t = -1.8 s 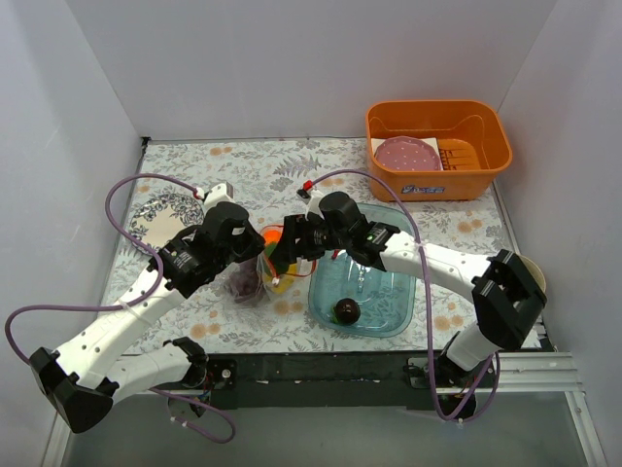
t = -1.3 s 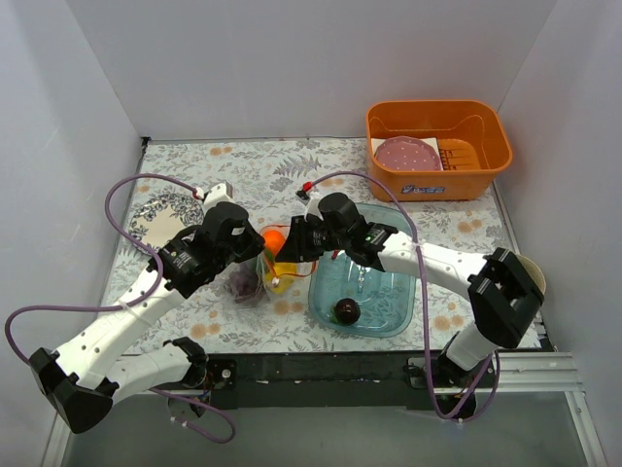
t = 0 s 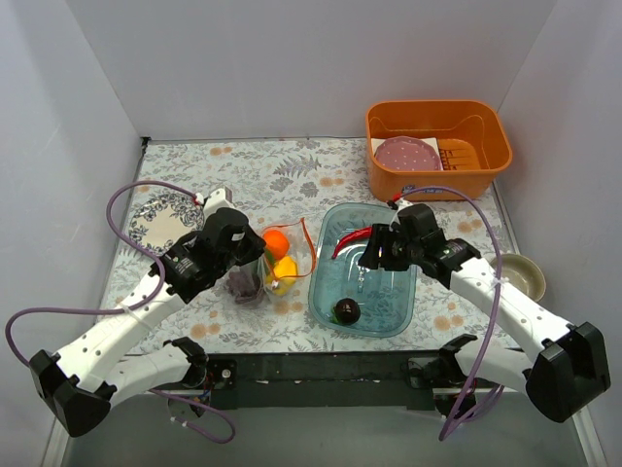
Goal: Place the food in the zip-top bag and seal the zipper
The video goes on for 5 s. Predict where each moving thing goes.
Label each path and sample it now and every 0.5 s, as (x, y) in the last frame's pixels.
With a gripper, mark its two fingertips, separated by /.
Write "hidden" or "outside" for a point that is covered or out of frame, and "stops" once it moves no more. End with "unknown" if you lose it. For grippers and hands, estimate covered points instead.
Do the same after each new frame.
dark round mangosteen: (346, 311) (346, 311) (346, 311) (346, 311) (346, 311) (348, 296) (333, 264) (314, 251) (302, 258) stops
robot's right gripper: (359, 262)/(375, 262) (354, 275)/(371, 276) (349, 281)/(370, 280) (339, 295)/(362, 291) (335, 308)/(358, 303) (339, 308)/(357, 304) (329, 254)/(348, 250) (293, 252)/(310, 247) (293, 252)/(318, 244) (330, 231)/(358, 231) (337, 235)/(364, 241)

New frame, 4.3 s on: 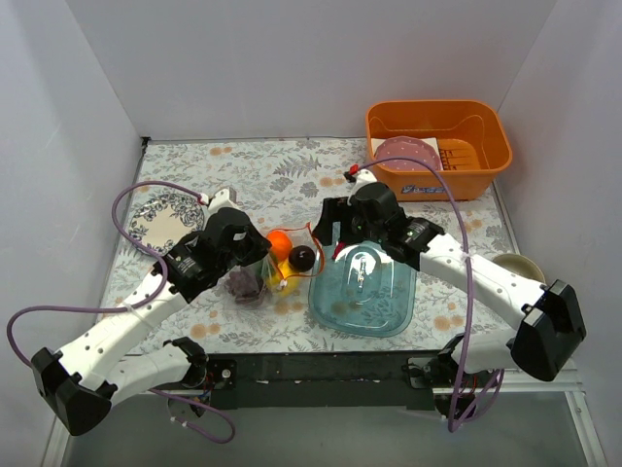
red chili pepper: (351, 239) (351, 239) (349, 238) (352, 240) (353, 243) (351, 236) (316, 247) (300, 271) (287, 267) stops
clear teal plastic tray: (363, 270) (363, 270) (363, 270) (378, 263) (384, 264) stops
robot's right gripper: (314, 232)/(341, 228) (339, 239)/(368, 244) (338, 237)/(361, 242) (346, 246)/(352, 246) (349, 252)/(354, 252) (342, 243)/(347, 243) (311, 258)/(313, 257) (301, 287)/(303, 285) (290, 277)/(292, 276) (283, 267)/(286, 266) (275, 274)/(287, 268)

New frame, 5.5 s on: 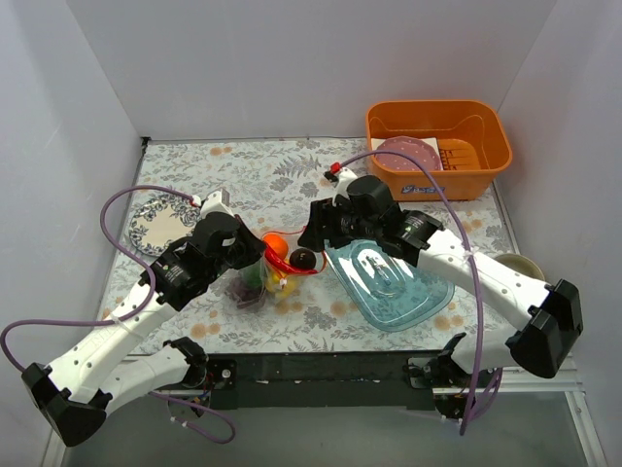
clear zip-top bag with orange zipper: (275, 269) (274, 268) (274, 264) (273, 259) (275, 255) (277, 251) (274, 249) (267, 249) (260, 249) (264, 251) (277, 256)
green avocado: (253, 274) (253, 274) (255, 272) (258, 269) (260, 266) (262, 263) (257, 261) (247, 261) (238, 260) (243, 262) (257, 268)
dark round mangosteen: (302, 260) (302, 260) (294, 250) (284, 239) (278, 238) (272, 238) (269, 236) (269, 234) (268, 231) (276, 233) (293, 240)
red chili pepper: (287, 265) (286, 265) (280, 260) (273, 255) (264, 255) (256, 255) (253, 253) (253, 250) (254, 246) (263, 250) (282, 259)
orange fruit: (274, 247) (274, 247) (275, 242) (276, 236) (278, 234) (280, 232) (277, 232) (270, 232) (262, 232) (266, 232) (278, 235)
yellow bell pepper: (281, 281) (281, 281) (282, 277) (283, 272) (284, 268) (284, 264) (281, 262) (273, 262) (265, 263) (270, 266) (282, 272)
purple onion: (241, 285) (241, 285) (248, 283) (255, 280) hidden hidden hidden hidden hidden hidden hidden
dark purple grapes: (249, 297) (249, 297) (255, 296) (262, 295) (271, 293) (279, 290) (275, 288) (261, 287) (248, 286) (249, 285) (257, 287)
robot's left gripper: (263, 244)/(264, 243) (261, 244)/(263, 243) (260, 244)/(262, 243) (268, 246)/(269, 245) (242, 211)/(245, 210) (246, 232)/(267, 225) (239, 244)/(266, 235) (256, 243)/(259, 242) (255, 224)/(256, 223) (258, 231)/(259, 231) (298, 245)/(300, 245)
robot's right gripper: (298, 242)/(317, 235) (319, 263)/(327, 262) (315, 263)/(315, 263) (294, 240)/(294, 240) (287, 215)/(287, 215) (283, 227)/(283, 227) (284, 226)/(284, 226) (286, 228)/(286, 228) (287, 229)/(287, 229) (285, 233)/(285, 233) (315, 245)/(315, 245)

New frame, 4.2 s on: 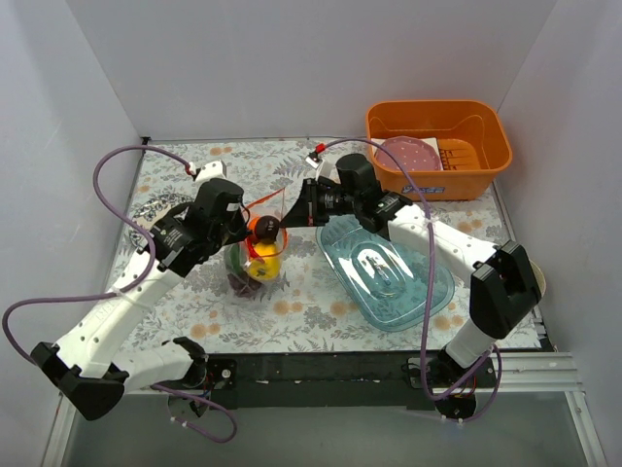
clear zip-top bag with orange zipper: (257, 247) (269, 253) (282, 259) (294, 264) (294, 264) (294, 264) (294, 263) (296, 262) stops
green avocado: (235, 259) (249, 265) (263, 271) (275, 276) (276, 274) (277, 272) (277, 271) (278, 265) stops
dark round mangosteen: (266, 229) (283, 236) (299, 243) (314, 250) stops
red chili pepper: (252, 244) (271, 254) (289, 263) (306, 271) (305, 270) (303, 266) (299, 260) (295, 255) stops
orange fruit: (259, 230) (271, 233) (283, 236) (294, 239) stops
yellow bell pepper: (262, 262) (275, 268) (287, 275) (298, 281) stops
purple onion: hidden hidden hidden (261, 277) (261, 277) (261, 277) (264, 268) (270, 250) stops
dark purple grapes: (244, 284) (252, 286) (260, 288) (267, 290) (267, 290) (267, 290) (268, 290) hidden hidden hidden hidden
robot's left gripper: (242, 224)/(244, 223) (282, 239)/(283, 238) (305, 251)/(307, 251) (311, 268)/(314, 268) (311, 268)/(320, 268) (288, 248)/(304, 247) (278, 264)/(295, 260) (284, 289)/(298, 283) (294, 303)/(307, 296) (296, 309)/(305, 300) (301, 303)/(306, 298)
robot's right gripper: (280, 223)/(280, 223) (299, 242)/(299, 242) (321, 249)/(321, 249) (330, 244)/(342, 249) (328, 246)/(346, 256) (320, 243)/(338, 253) (315, 243)/(333, 252) (325, 251)/(325, 251) stops

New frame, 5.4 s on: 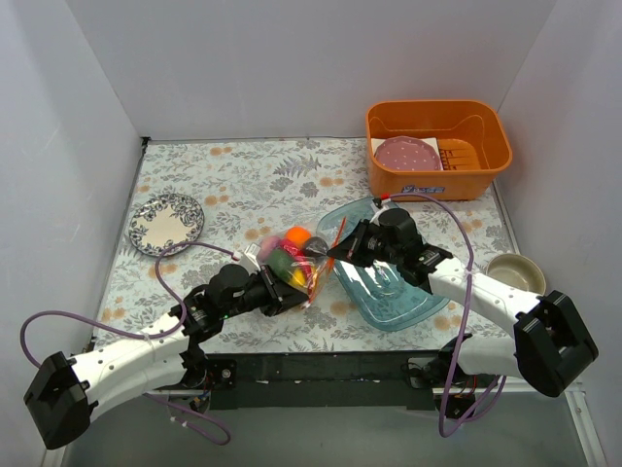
robot's right gripper: (328, 253)/(328, 253) (335, 254)/(349, 260) (307, 296)/(318, 299) (301, 295)/(306, 297) (297, 301)/(303, 303) (296, 300)/(302, 302) (302, 299)/(302, 299) (301, 294)/(305, 296) (300, 296)/(304, 298) stops

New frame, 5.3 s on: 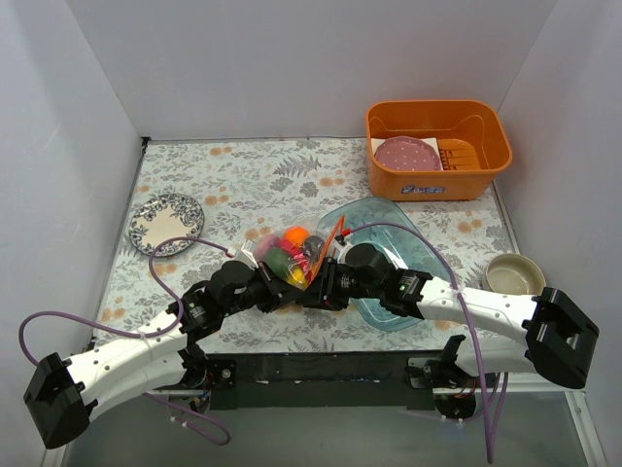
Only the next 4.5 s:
robot's left gripper: (302, 292)/(303, 291) (302, 291)/(302, 290) (296, 294)/(302, 287) (292, 308)/(302, 298) (297, 299)/(304, 290) (303, 294)/(308, 287) stops
robot's right gripper: (297, 300)/(303, 303) (300, 301)/(300, 301) (307, 305)/(307, 305) (310, 301)/(310, 301) (310, 301)/(310, 301) (309, 301)/(309, 301) (308, 304)/(308, 304) (306, 298)/(312, 300) stops

